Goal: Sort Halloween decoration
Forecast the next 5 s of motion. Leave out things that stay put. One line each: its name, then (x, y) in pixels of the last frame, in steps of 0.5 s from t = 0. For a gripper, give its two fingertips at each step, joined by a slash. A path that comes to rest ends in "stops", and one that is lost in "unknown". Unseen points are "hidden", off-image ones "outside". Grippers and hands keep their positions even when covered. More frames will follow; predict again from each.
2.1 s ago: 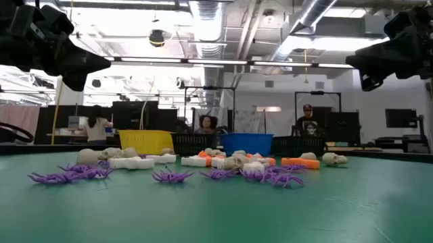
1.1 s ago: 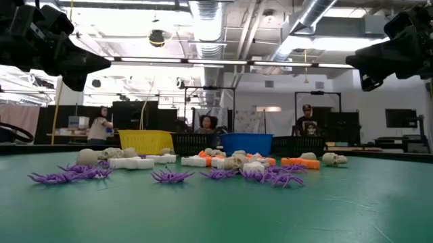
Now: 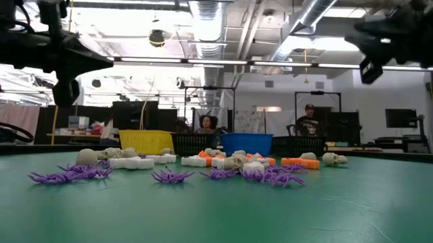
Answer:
beige toy skull: (334, 159) (334, 159) (334, 159) (334, 159) (334, 159) (334, 159) (334, 159) (335, 159) (322, 139) (304, 117) (303, 128)
robot's left gripper: (111, 61)/(111, 60) (109, 56)/(109, 56) outside outside outside outside outside outside stops
robot's right gripper: (345, 32)/(338, 43) outside outside (330, 35)/(328, 44) (337, 93)/(331, 101) (335, 149)/(329, 146) (333, 169)/(326, 164) (335, 173)/(333, 172) (313, 138)/(313, 140) (295, 117)/(300, 118) (288, 128)/(294, 129)

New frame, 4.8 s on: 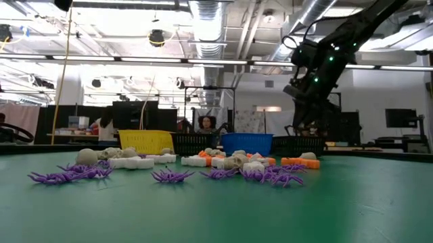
beige toy skull: (308, 159) (308, 159) (308, 159) (308, 159) (308, 159) (307, 155) (298, 136) (292, 121) hidden hidden hidden
robot's left gripper: outside outside (114, 4)/outside (113, 8)/outside (116, 10)/outside (116, 10)/outside (116, 10)/outside (116, 11)/outside (116, 11)/outside (120, 14)/(127, 2) (120, 14)/(127, 2)
robot's right gripper: (291, 128)/(298, 130) (281, 115)/(289, 117) (295, 98)/(295, 107) (303, 118)/(311, 124) (299, 148)/(310, 152) (306, 167)/(311, 167) (291, 133)/(293, 134) (281, 121)/(284, 122) (239, 101)/(244, 103) (232, 130)/(240, 132) (230, 146)/(239, 147)

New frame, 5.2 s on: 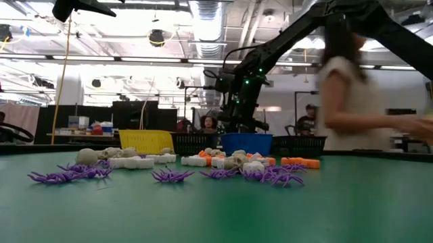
robot's right gripper: (227, 149)/(237, 150) (222, 144)/(231, 146) (222, 147)/(231, 149) (224, 151)/(230, 152) (238, 133)/(239, 133) (241, 130)/(239, 130) (235, 131)/(229, 130) (235, 146)/(229, 144) (237, 155)/(232, 154) (238, 156)/(235, 155) (243, 138)/(241, 138)

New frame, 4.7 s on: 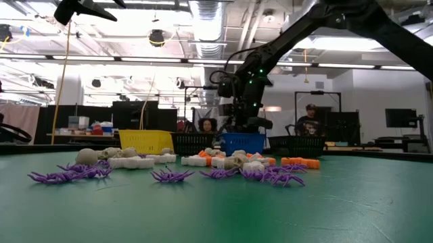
beige toy skull: hidden (248, 124) (275, 107) (282, 112) (289, 116) (296, 120) hidden hidden hidden hidden hidden
robot's left gripper: (121, 19)/(128, 8) (121, 19)/(128, 8) (121, 19)/(128, 8) (121, 19)/(129, 7) (121, 19)/(129, 7) (126, 21)/(133, 9) (136, 32)/(145, 22) (141, 38)/(150, 28) (145, 43)/(155, 34) (145, 44)/(155, 36) (149, 46)/(158, 37)
robot's right gripper: (240, 152)/(237, 151) (249, 127)/(248, 127) (277, 109)/(277, 110) (298, 121)/(298, 122) (300, 129)/(300, 130) (295, 120)/(295, 121) (293, 93)/(294, 94) (289, 82)/(291, 84) (276, 73)/(279, 77) (297, 52)/(297, 57) (309, 83)/(307, 91)

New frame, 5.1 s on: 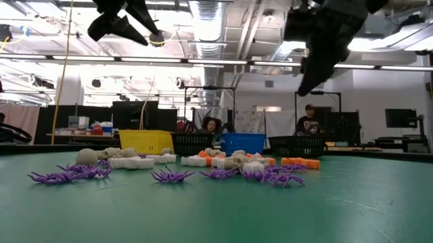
beige toy skull: (239, 156) (239, 156) (239, 156) (239, 156) (240, 148) (242, 134) (270, 122) (292, 115) hidden hidden hidden
robot's left gripper: (151, 43)/(160, 33) (147, 30)/(154, 19) (146, 30)/(153, 18) (146, 30)/(153, 19) (145, 32)/(152, 21) stops
robot's right gripper: (298, 88)/(297, 95) (239, 95)/(242, 98) (233, 137)/(241, 140) (231, 160)/(240, 161) (234, 160)/(239, 161) (234, 145)/(239, 147) (273, 108)/(279, 109) (287, 130)/(295, 130) (254, 106)/(263, 112) (217, 120)/(222, 125) (209, 150)/(216, 152)

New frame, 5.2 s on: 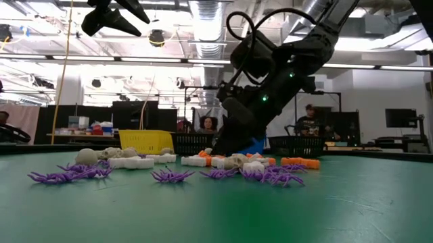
beige toy skull: (218, 155) (233, 134) (248, 113) (283, 105) (300, 130) hidden hidden hidden hidden hidden hidden
beige toy skull: (209, 153) (209, 153) (209, 153) (209, 153) (209, 153) (209, 153) (209, 153) (209, 153) hidden (187, 152) (183, 153)
robot's right gripper: (210, 159)/(218, 160) (217, 162)/(221, 163) (228, 121)/(229, 122) (283, 108)/(284, 108) (295, 134)/(300, 133) (260, 105)/(267, 109) (216, 109)/(221, 114) (195, 138)/(203, 141) (201, 155)/(210, 154) (192, 144)/(200, 144) (184, 133)/(192, 133)

